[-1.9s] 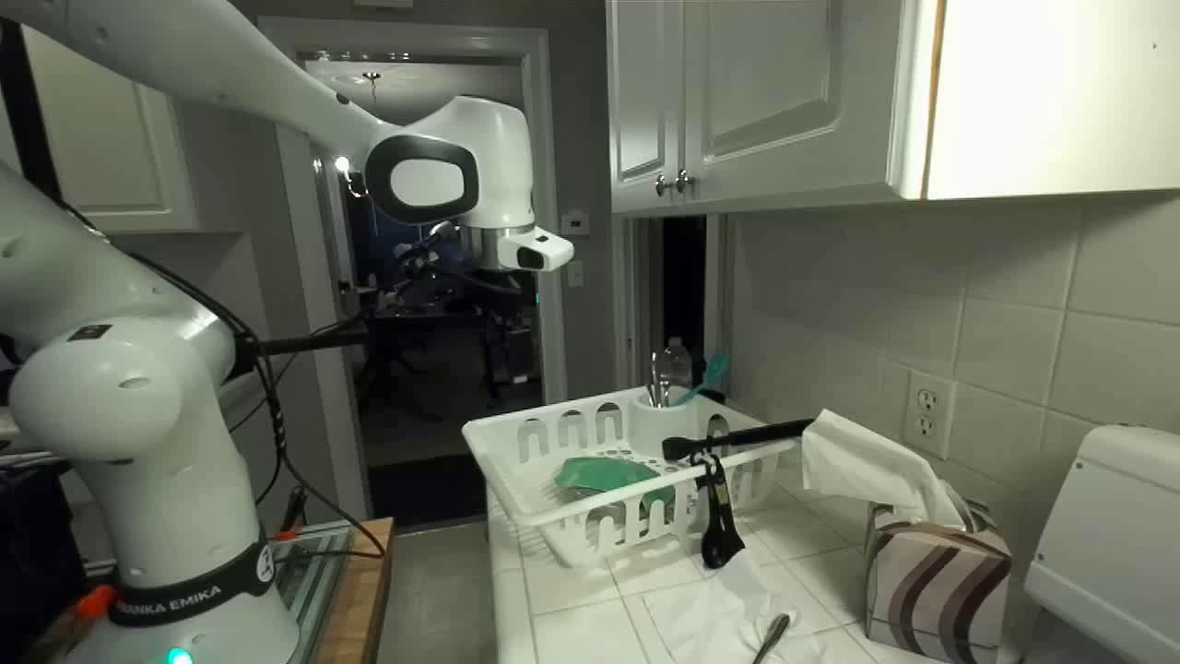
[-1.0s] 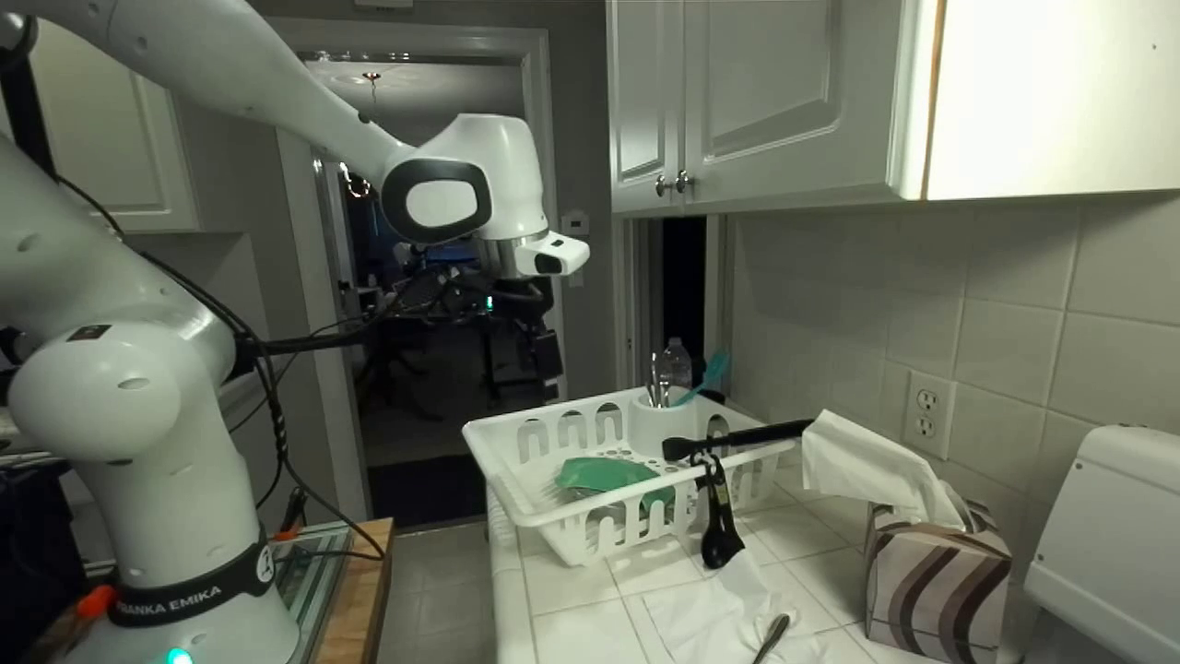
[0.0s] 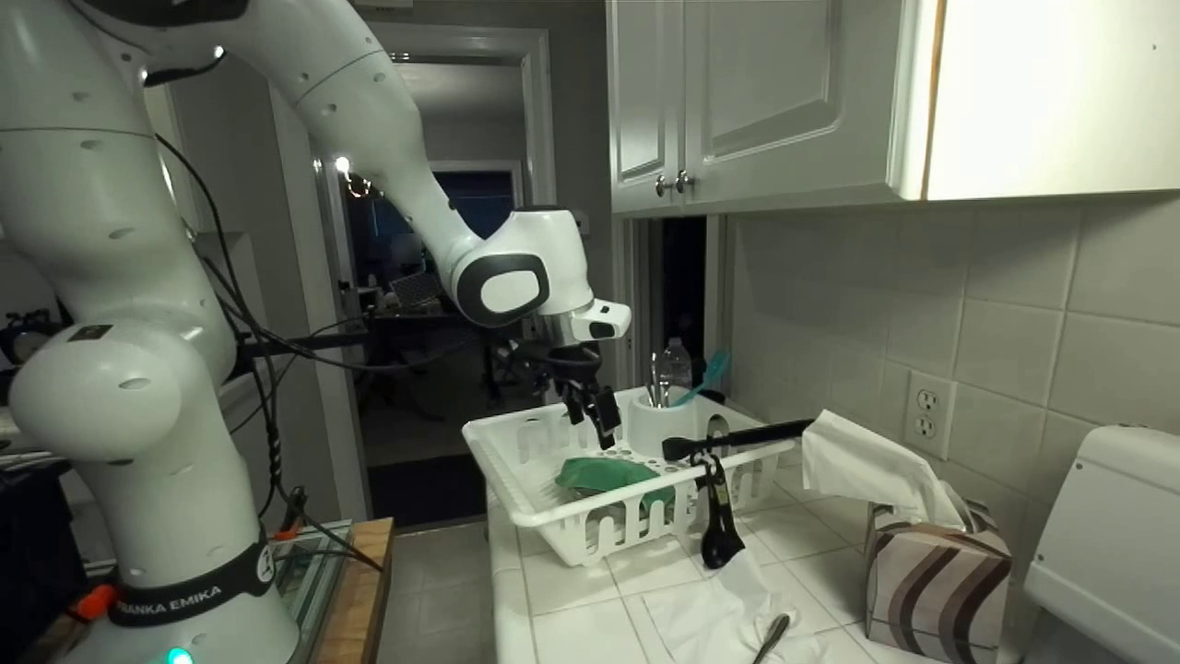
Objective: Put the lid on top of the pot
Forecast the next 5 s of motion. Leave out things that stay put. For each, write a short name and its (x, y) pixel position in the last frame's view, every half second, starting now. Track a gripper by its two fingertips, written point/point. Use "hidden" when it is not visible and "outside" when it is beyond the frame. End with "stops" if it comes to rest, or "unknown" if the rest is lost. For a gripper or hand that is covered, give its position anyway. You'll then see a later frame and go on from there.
round metal lid: (612, 491) (612, 491) (612, 491) (612, 491) (612, 489) (615, 468) (616, 449) (616, 433) (626, 435) (651, 476) (660, 503)
green cloth: (614, 480) (614, 480) (614, 479) (614, 478) (616, 474) (620, 452) (623, 432) (624, 415) (639, 415) (674, 454) (687, 481)
gripper: (608, 445)/(580, 422) (623, 460)/(594, 437) (626, 474)/(601, 450) (621, 480)/(609, 468) (622, 478)/(614, 470) (624, 456)/(617, 448) (614, 415)/(608, 408) (615, 399)/(609, 391) (632, 410)/(629, 400) (656, 448)/(656, 435) (661, 474)/(664, 458)

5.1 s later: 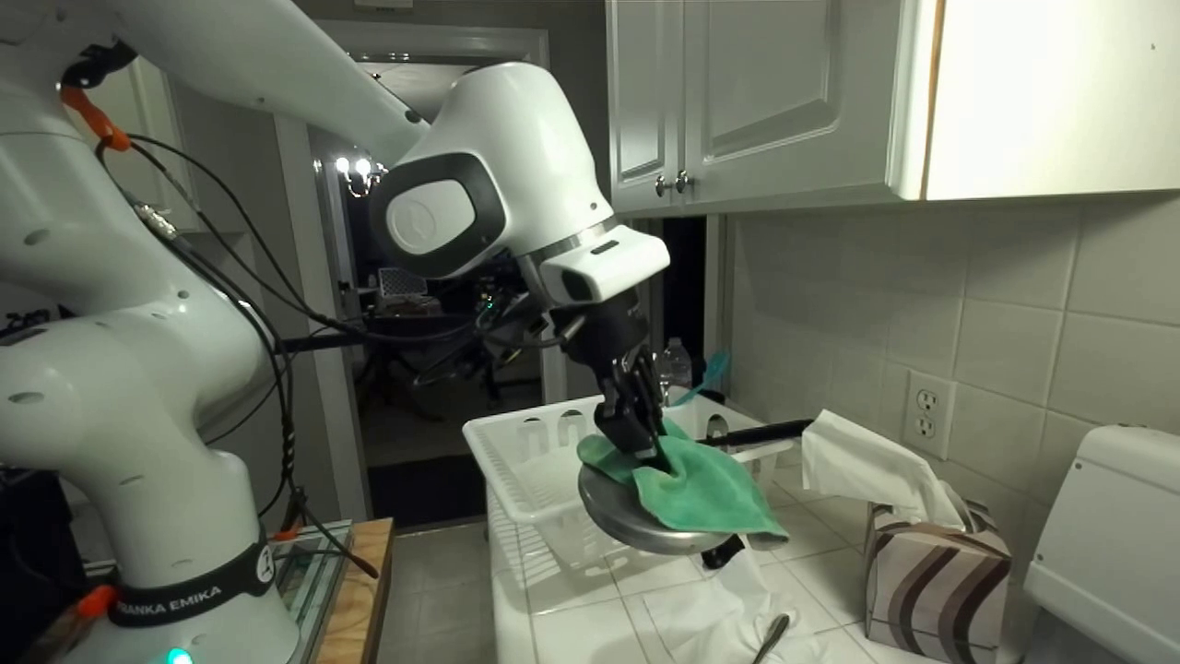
round metal lid: (660, 505) (681, 514) (756, 609) hidden hidden hidden hidden hidden hidden hidden hidden
green cloth: (688, 483) (712, 494) (793, 590) (850, 654) hidden hidden hidden hidden hidden hidden hidden
gripper: (661, 474)/(664, 458) (675, 480)/(680, 464) (749, 571)/(760, 547) outside outside outside outside outside outside outside outside

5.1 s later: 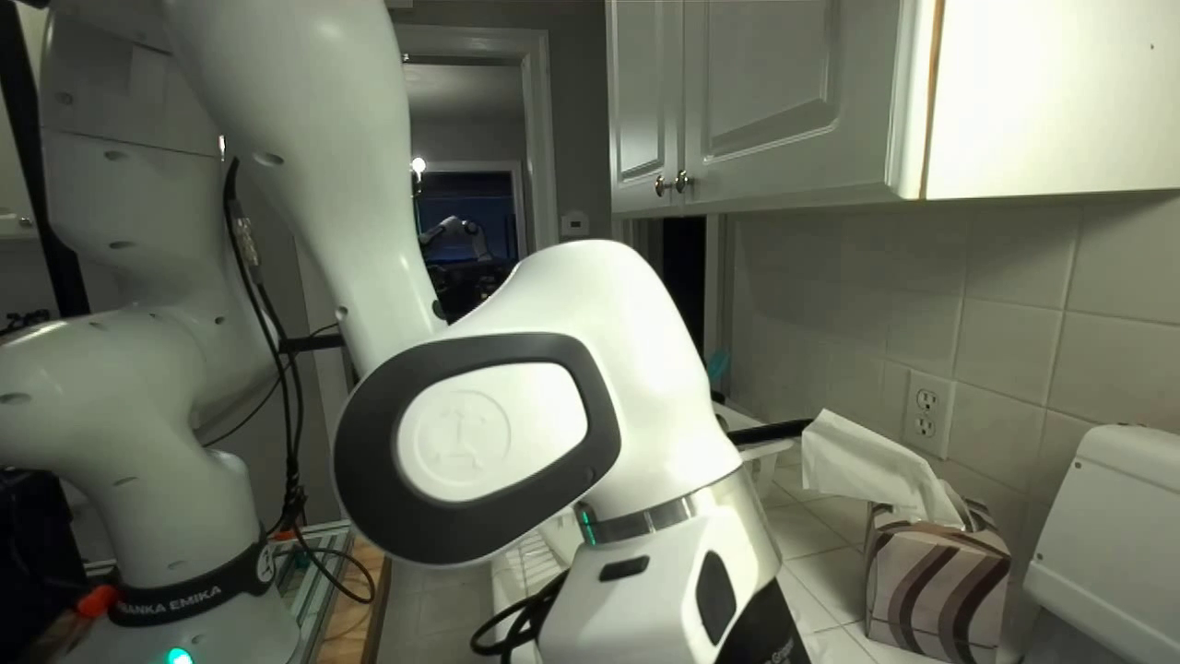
gripper: outside outside outside outside outside outside outside outside/(801, 658) outside/(768, 575) (712, 577)/(733, 500) (693, 520)/(707, 458)

